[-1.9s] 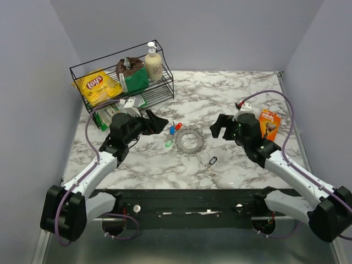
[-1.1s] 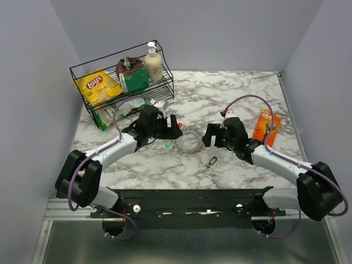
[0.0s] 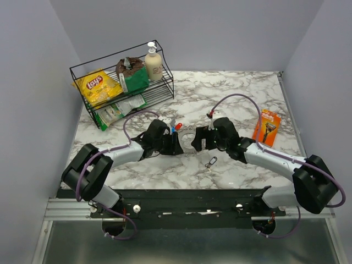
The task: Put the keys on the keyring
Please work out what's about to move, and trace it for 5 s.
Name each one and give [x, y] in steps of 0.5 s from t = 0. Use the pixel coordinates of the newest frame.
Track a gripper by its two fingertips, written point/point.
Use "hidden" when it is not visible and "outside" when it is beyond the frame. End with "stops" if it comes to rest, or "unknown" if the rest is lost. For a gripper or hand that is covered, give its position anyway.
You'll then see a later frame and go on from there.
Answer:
robot's left gripper: [176, 151]/[183, 151] [165, 145]/[177, 145] [160, 148]/[171, 147] [160, 148]/[171, 147] [160, 148]/[171, 146] [160, 148]/[171, 146] [160, 148]/[171, 146] [160, 148]/[171, 146] [160, 147]/[171, 146] [160, 147]/[170, 146] [159, 142]/[170, 142]
robot's right gripper: [192, 143]/[206, 140] [183, 146]/[194, 142] [182, 149]/[188, 147] [182, 150]/[187, 148] [182, 151]/[187, 150] [183, 154]/[187, 154] [184, 157]/[188, 156] [184, 155]/[188, 155] [184, 154]/[186, 154] [184, 153]/[184, 153] [185, 151]/[185, 151]

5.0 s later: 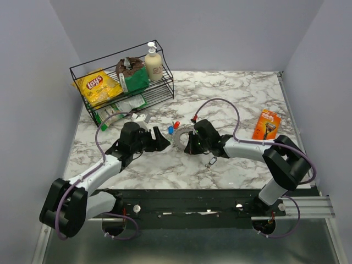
metal keyring disc with coloured key tags: [186, 140] [183, 142] [178, 151] [175, 155] [176, 158] [178, 153] [180, 153] [182, 154] stops
robot's left gripper: [159, 142]/[170, 142] [159, 138]/[169, 141] [164, 137]/[171, 141] [167, 127]/[174, 133] [170, 133]/[174, 141] [174, 138]/[177, 144] [174, 137]/[177, 143] [175, 135]/[178, 144] [178, 134]/[180, 140] [180, 134]/[181, 140] [181, 136]/[182, 140]
robot's right gripper: [185, 151]/[185, 151] [181, 148]/[181, 148] [180, 149]/[180, 149] [180, 151]/[180, 151] [180, 150]/[180, 150] [180, 144]/[180, 144] [181, 141]/[181, 141] [182, 141]/[182, 141] [184, 141]/[184, 141] stops

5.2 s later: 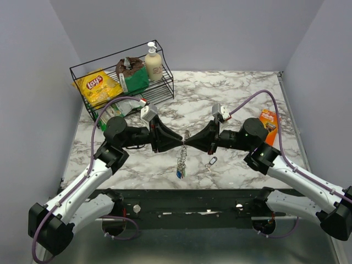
metal keyring disc with coloured key tags: [184, 152] [185, 152] [184, 151] [181, 151] [177, 150] [172, 149] [172, 148] [173, 147] [175, 147] stops
robot's left gripper: [183, 138]/[183, 142] [184, 141]/[184, 141] [184, 142]/[184, 142] [182, 143]/[182, 143] [178, 143]/[178, 143] [171, 142]/[171, 142] [170, 139]/[170, 139] [172, 139]/[172, 139] stops
robot's right gripper: [184, 141]/[184, 141] [185, 141]/[185, 141] [185, 141]/[185, 141] [189, 143]/[191, 134] [190, 143]/[195, 127] [190, 143]/[197, 126] [191, 142]/[202, 130] [198, 153]/[213, 148] [205, 163]/[220, 164] [210, 163]/[220, 166] [210, 164]/[215, 166]

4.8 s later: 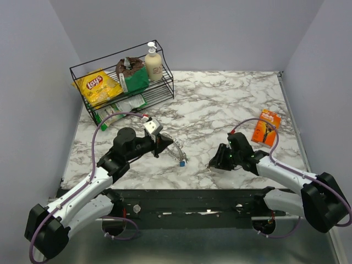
metal keyring disc with coloured key tags: [175, 149] [175, 149] [175, 150] [175, 150] [175, 150] [176, 152] [177, 152] [177, 153] [177, 152] [177, 152] [179, 155]
key with black tag: [211, 163] [211, 163] [211, 163] [210, 163] [209, 162] [208, 162] [207, 160] [207, 156] [204, 156] [201, 158] [199, 158]
robot's left gripper: [173, 140]/[173, 140] [174, 141]/[174, 141] [175, 142]/[175, 142] [175, 142]/[175, 142] [176, 143]/[176, 143] [176, 143]/[176, 143] [177, 145]/[177, 145] [177, 146]/[177, 146] [177, 146]/[177, 146] [177, 144]/[177, 144] [179, 148]/[179, 148]
robot's right gripper: [209, 164]/[215, 166] [210, 164]/[214, 166] [210, 164]/[213, 165] [210, 164]/[211, 164] [208, 161]/[210, 162] [207, 160]/[209, 161] [207, 160]/[207, 160] [209, 155]/[209, 155] [205, 153]/[205, 153] [203, 153]/[203, 153] [201, 155]/[201, 155]

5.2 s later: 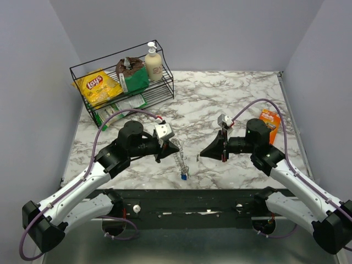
metal keyring disc with coloured key tags: [180, 157] [182, 162] [183, 164] [185, 165] [185, 165] [184, 166] [183, 165] [184, 164] [185, 164] [186, 163] [190, 166]
key with black tag: [198, 158] [194, 158] [190, 160] [188, 161] [189, 163] [189, 163] [188, 163] [188, 163] [188, 162] [188, 163] [192, 163]
robot's left gripper: [180, 150]/[180, 150] [183, 156]/[183, 156] [184, 158]/[184, 158] [184, 158]/[184, 158] [185, 159]/[185, 159] [185, 159]/[185, 159] [185, 159]/[185, 159] [185, 158]/[185, 158] [185, 157]/[185, 157] [186, 157]/[186, 157] [190, 157]/[190, 157]
robot's right gripper: [200, 154]/[200, 154] [196, 153]/[196, 153] [191, 156]/[191, 156] [189, 157]/[189, 157] [188, 157]/[188, 157] [188, 156]/[188, 156] [189, 157]/[189, 157] [189, 157]/[189, 157] [191, 159]/[191, 154] [194, 163]/[195, 147] [195, 161]/[195, 151]

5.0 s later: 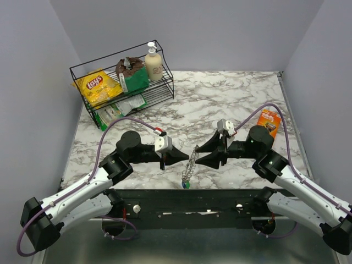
robot's left gripper: [190, 157]/[190, 157] [192, 156]/[192, 156] [192, 157]/[192, 157] [192, 157]/[192, 157] [190, 154]/[191, 158] [191, 147]/[190, 159] [189, 156]/[188, 164] [191, 159]/[190, 165] [195, 161]/[194, 164] [196, 163]/[196, 163] [195, 160]/[195, 160]
robot's right gripper: [195, 161]/[195, 151] [195, 161]/[195, 154] [194, 159]/[194, 157] [194, 158]/[194, 158] [194, 159]/[194, 159] [194, 160]/[194, 160] [195, 162]/[195, 162] [195, 162]/[195, 162] [195, 162]/[195, 162] [196, 161]/[196, 161] [200, 160]/[200, 151]

